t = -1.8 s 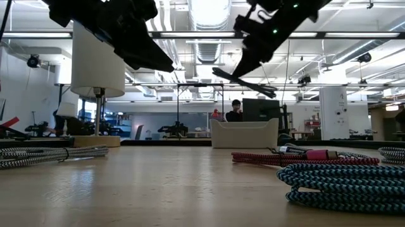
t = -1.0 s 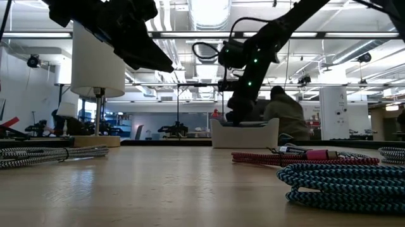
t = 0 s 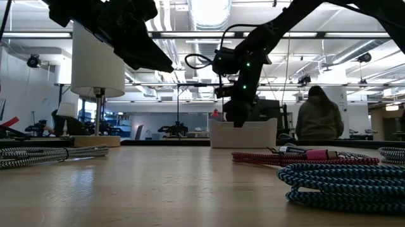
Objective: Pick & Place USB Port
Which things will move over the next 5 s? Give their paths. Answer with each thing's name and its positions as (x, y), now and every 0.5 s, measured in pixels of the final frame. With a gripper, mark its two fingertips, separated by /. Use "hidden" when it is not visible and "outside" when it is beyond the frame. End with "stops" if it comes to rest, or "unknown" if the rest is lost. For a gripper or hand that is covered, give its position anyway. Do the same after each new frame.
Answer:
black-and-white braided cable: (324, 154) (324, 154) (324, 154) (324, 154) (324, 154) (324, 154) (324, 143) (323, 124) (323, 113) hidden hidden
robot's right gripper: (235, 131)/(237, 129) (238, 117)/(240, 115) (264, 83)/(268, 86) (307, 98)/(304, 104) (337, 77)/(325, 90) (303, 106)/(304, 112) (307, 155)/(313, 155) (315, 156)/(316, 156) (334, 79)/(334, 79) outside outside

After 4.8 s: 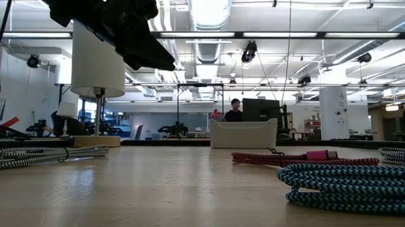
black-and-white braided cable: (397, 156) (397, 156) (397, 156) (397, 156) (397, 156) (397, 156) (397, 156) (399, 156) (394, 138) (376, 92) (366, 64)
robot's right gripper: outside outside outside outside outside (398, 88)/outside outside outside outside (338, 103)/(339, 103) (355, 67)/(356, 67)

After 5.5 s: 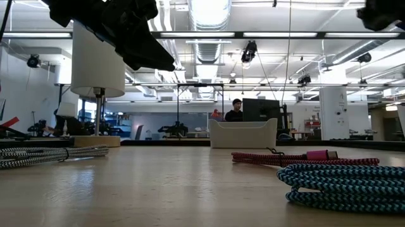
black-and-white braided cable: (48, 156) (48, 156) (48, 156) (48, 156) (48, 156) (48, 156) (48, 156) (48, 156) (45, 156) (49, 151) (114, 101)
robot's left gripper: (172, 67)/(172, 62) (172, 67)/(172, 62) (172, 67)/(172, 62) (172, 67)/(172, 62) (172, 67)/(172, 62) (171, 68)/(171, 63) (117, 114)/(118, 112) (101, 128)/(104, 127) (98, 150)/(101, 150) (111, 143)/(112, 143) (191, 50)/(191, 50)
robot's right gripper: outside outside outside outside outside (353, 46)/(358, 51) (327, 66)/(331, 69) (317, 60)/(320, 63) (315, 50)/(318, 54) (262, 33)/(262, 42) (243, 70)/(245, 75)

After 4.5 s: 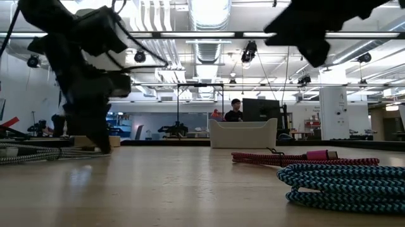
black-and-white braided cable: (44, 154) (110, 105) (175, 55) (192, 38) (190, 40) (190, 45) (193, 49) (204, 56) (248, 62) (347, 40) hidden
robot's left gripper: (108, 146)/(108, 146) (189, 55)/(189, 55) (207, 16)/(207, 16) outside outside outside (216, 8)/(216, 8) (217, 8)/(217, 8) (215, 16)/(215, 13) (213, 26)/(213, 22) (213, 26)/(213, 23)
robot's right gripper: (265, 35)/(265, 43) (245, 69)/(246, 75) (214, 48)/(216, 53) (201, 37)/(203, 43) (202, 37)/(203, 44) (202, 37)/(203, 44) (197, 23)/(198, 30) (199, 32)/(200, 33) (224, 51)/(224, 52) (349, 35)/(349, 36) outside

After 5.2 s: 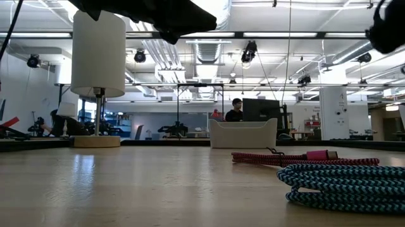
red braided cable: (304, 160) (304, 160) (304, 160) (304, 160) (304, 160) (304, 160) (304, 160) (303, 160) (262, 142) (210, 119) (158, 95)
robot's left gripper: (213, 26)/(213, 23) (213, 26)/(213, 23) (213, 27)/(213, 23) (213, 27)/(213, 23) (207, 41)/(206, 38) (225, 62)/(221, 57) (271, 138)/(265, 140) (267, 169)/(260, 173) (259, 158)/(259, 158) (219, 104)/(219, 104) (151, 90)/(151, 90)
robot's right gripper: outside outside outside outside (372, 59)/(375, 68) (353, 63)/(356, 69) (352, 62)/(355, 68) (353, 65)/(355, 70) (351, 66)/(353, 71) (332, 57)/(334, 62) (299, 17)/(300, 23)

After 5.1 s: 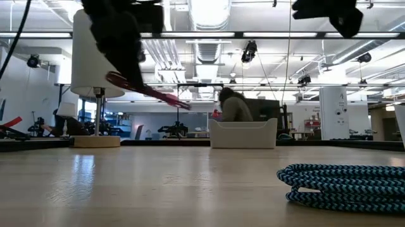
red braided cable: (147, 91) (47, 87) hidden hidden hidden hidden hidden hidden hidden hidden hidden
robot's left gripper: (141, 89)/(141, 89) (44, 82)/(44, 83) outside outside outside outside outside (67, 33)/(64, 31) (95, 45)/(92, 45) (110, 46)/(107, 47) (111, 46)/(108, 46)
robot's right gripper: (293, 11)/(293, 17) (279, 23)/(280, 27) (278, 24)/(280, 28) (274, 34)/(276, 37) (269, 42)/(270, 45) (268, 40)/(269, 43) (276, 42)/(276, 46) (284, 51)/(282, 57) outside outside outside

